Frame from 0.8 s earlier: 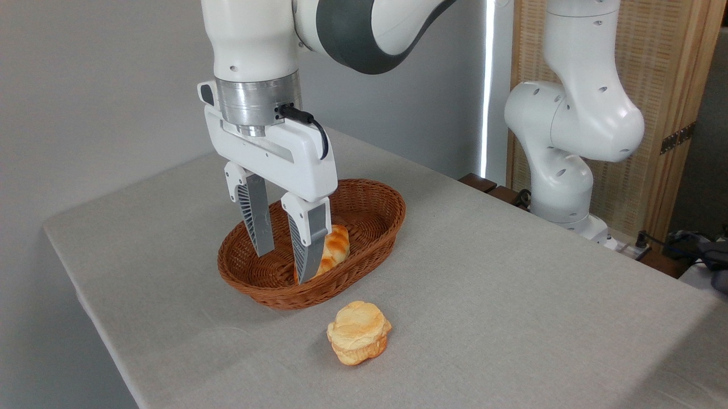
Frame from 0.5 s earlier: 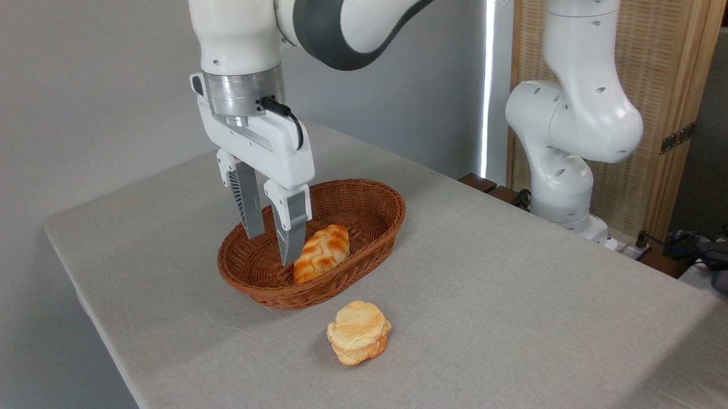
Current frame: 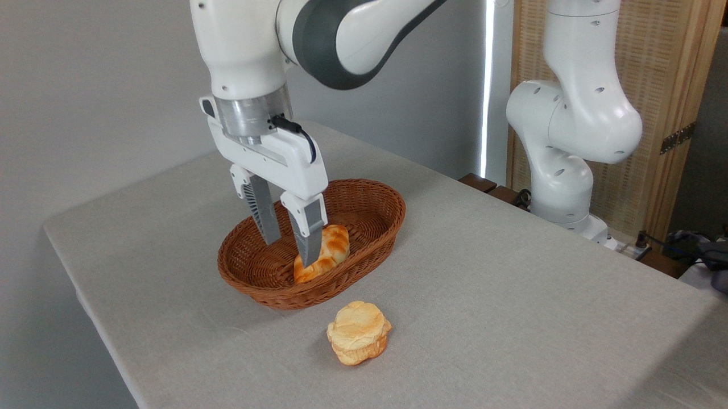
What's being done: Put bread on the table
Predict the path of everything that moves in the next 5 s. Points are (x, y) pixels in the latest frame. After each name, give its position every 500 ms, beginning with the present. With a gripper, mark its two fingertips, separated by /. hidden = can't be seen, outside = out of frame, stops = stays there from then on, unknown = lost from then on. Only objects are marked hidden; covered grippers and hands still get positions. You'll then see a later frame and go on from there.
braided golden bread loaf: (322, 253) (322, 253) (319, 254) (315, 254) (313, 254) (304, 244) (305, 235) (355, 255) (386, 272) (391, 282) (398, 299)
robot gripper: (271, 243)/(307, 267) (297, 229)/(332, 250) (311, 241)/(344, 262) (310, 245)/(342, 266) (309, 245)/(334, 262) (301, 234)/(318, 247) (303, 222)/(324, 236) (354, 240)/(374, 256) (387, 259)/(402, 277) (384, 257)/(404, 284) (380, 251)/(405, 286)

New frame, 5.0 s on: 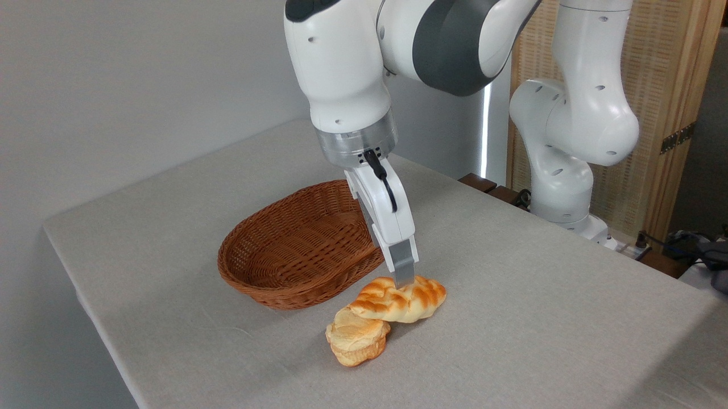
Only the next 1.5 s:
robot gripper: (380, 251)/(405, 286) (336, 236)/(363, 275) (292, 241)/(333, 272) (279, 242)/(324, 269)

